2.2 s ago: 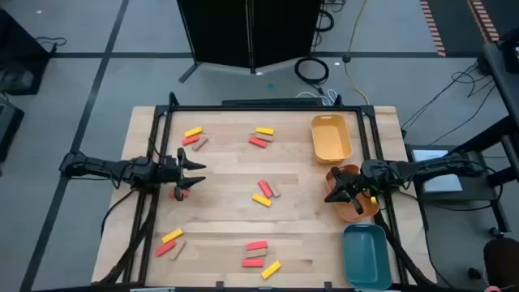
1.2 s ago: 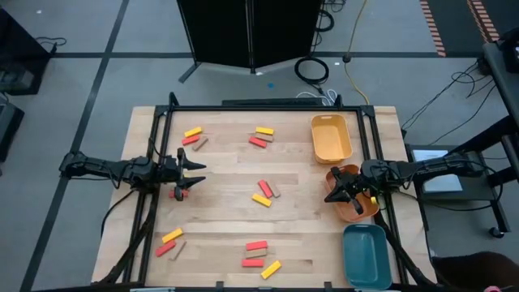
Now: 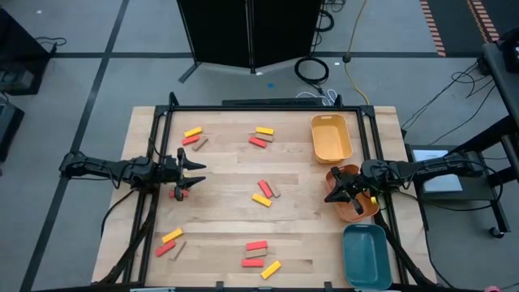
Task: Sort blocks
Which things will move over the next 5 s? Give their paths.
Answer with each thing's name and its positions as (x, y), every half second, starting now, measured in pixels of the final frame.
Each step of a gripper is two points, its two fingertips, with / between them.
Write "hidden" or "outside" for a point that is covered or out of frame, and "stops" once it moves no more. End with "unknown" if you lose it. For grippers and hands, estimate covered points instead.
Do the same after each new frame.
robot's left gripper: (207, 168)/(206, 178) (207, 168)/(206, 178) (206, 167)/(207, 178) (207, 174)/(205, 183) (207, 176)/(204, 184) (229, 204)/(226, 215) (253, 232)/(251, 243) (258, 238)/(257, 249) (258, 236)/(257, 247) (253, 239)/(253, 250) (253, 242)/(253, 249)
robot's right gripper: (324, 201)/(324, 201) (324, 201)/(324, 201) (320, 191)/(320, 191) (315, 173)/(314, 173) (278, 209)/(278, 206) (259, 235)/(259, 232) (264, 232)/(263, 229) (275, 243)/(275, 243) (277, 247)/(277, 247) (274, 245)/(274, 245) (273, 243)/(273, 243)

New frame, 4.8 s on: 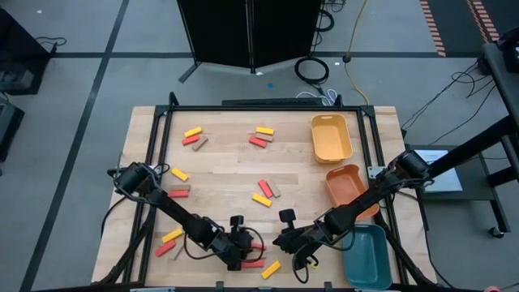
red block: (256, 246) (255, 244) (277, 204) (319, 178) (342, 187) (341, 197) stops
robot's left gripper: (253, 239)/(252, 250) (254, 244)/(254, 246) (277, 200)/(278, 203) (318, 179)/(318, 181) (342, 188)/(342, 190) (341, 179)/(342, 188) (295, 183)/(292, 192) (256, 149)/(254, 158) (271, 183)/(267, 191) (266, 180)/(261, 188) (264, 181)/(260, 188)
robot's right gripper: (273, 243)/(273, 243) (275, 241)/(275, 241) (286, 239)/(286, 239) (296, 227)/(296, 227) (301, 226)/(301, 226) (301, 225)/(301, 225) (312, 228)/(312, 228) (315, 224)/(315, 224) stops

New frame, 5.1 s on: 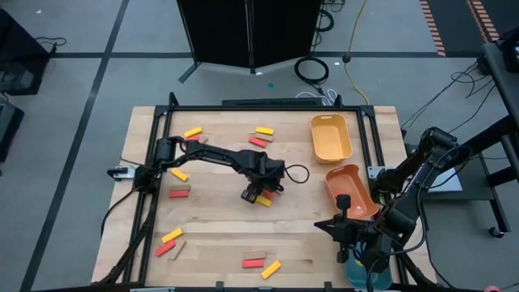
red block: (267, 191) (269, 194) (271, 197) (310, 190) (331, 181) (342, 181) stops
robot's left gripper: (265, 182)/(261, 189) (264, 184)/(262, 189) (267, 191)/(264, 195) (308, 183)/(307, 187) (330, 178)/(330, 183) (340, 179)/(341, 183) (339, 173)/(340, 183) (318, 171)/(317, 181) (252, 174)/(251, 183) (203, 165)/(205, 175) (182, 190)/(185, 199)
robot's right gripper: (315, 224)/(315, 224) (315, 224)/(315, 224) (315, 224)/(315, 224) (314, 224)/(314, 224) (312, 221)/(312, 221) (310, 218)/(310, 218) (310, 218)/(310, 218) (310, 218)/(310, 218) (311, 221)/(311, 221) (309, 219)/(309, 219) (305, 215)/(305, 215)

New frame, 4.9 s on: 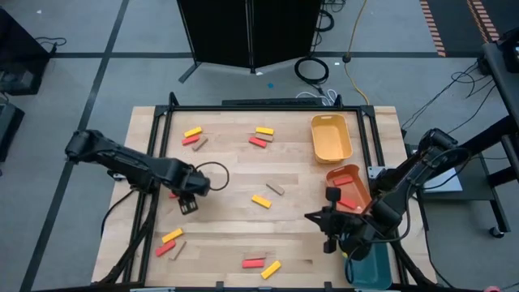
robot's left gripper: (185, 190)/(188, 199) (181, 189)/(183, 198) (182, 187)/(183, 196) (183, 188)/(184, 197) (191, 193)/(190, 202) (185, 192)/(186, 201) (181, 196)/(181, 205) (185, 198)/(185, 205) (190, 200)/(190, 204) (245, 186)/(245, 191) (290, 162)/(290, 166)
robot's right gripper: (305, 215)/(305, 215) (305, 216)/(305, 216) (305, 216)/(305, 216) (279, 208)/(279, 208) (277, 203)/(277, 203) (278, 204)/(278, 204) (278, 205)/(278, 205) (278, 205)/(278, 205) (280, 214)/(280, 214) (284, 216)/(284, 216) (286, 216)/(286, 216)

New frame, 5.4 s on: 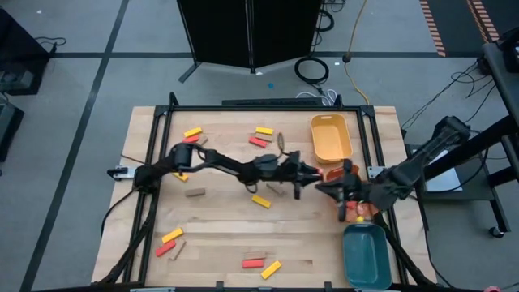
red block: (318, 173) (330, 180) (337, 188) (336, 192) stops
red block: (258, 142) (258, 142) (258, 142) (258, 142) hidden (258, 142) (258, 142) (258, 142) (257, 143) (256, 144) (272, 165)
robot's left gripper: (324, 172)/(325, 177) (342, 174)/(343, 178) (341, 173)/(343, 181) (339, 168)/(340, 178) (292, 144)/(291, 155) (254, 131)/(252, 140) (254, 134)/(252, 143) (253, 133)/(251, 141) (252, 136)/(250, 144) (249, 141)/(249, 144) (262, 162)/(261, 166)
robot's right gripper: (316, 187)/(316, 187) (332, 179)/(332, 179) (334, 179)/(334, 179) (336, 178)/(336, 178) (335, 179)/(335, 179) (333, 180)/(333, 180) stops

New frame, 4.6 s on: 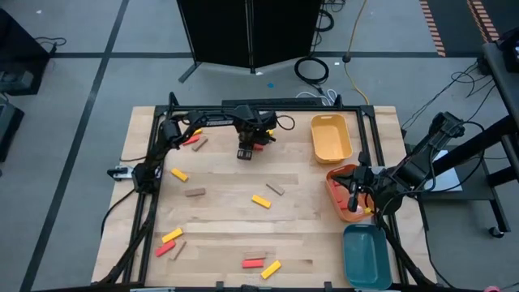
red block: (254, 146) (277, 170) (328, 186) (344, 187) (347, 189) (354, 193) stops
robot's left gripper: (247, 143)/(247, 147) (275, 171)/(274, 175) (327, 181)/(327, 186) (341, 183)/(342, 188) (341, 180)/(342, 188) (339, 175)/(341, 185) (313, 172)/(313, 183) (267, 186)/(266, 197) (239, 235)/(240, 248) (249, 263)/(250, 276) (249, 255)/(250, 266)
robot's right gripper: (331, 177)/(331, 177) (330, 179)/(330, 179) (327, 184)/(327, 184) (327, 184)/(327, 184) (327, 184)/(327, 184) (327, 184)/(327, 184) (325, 189)/(325, 189) (307, 205)/(307, 205) (293, 243)/(293, 243) (300, 273)/(300, 273) (301, 273)/(301, 273)

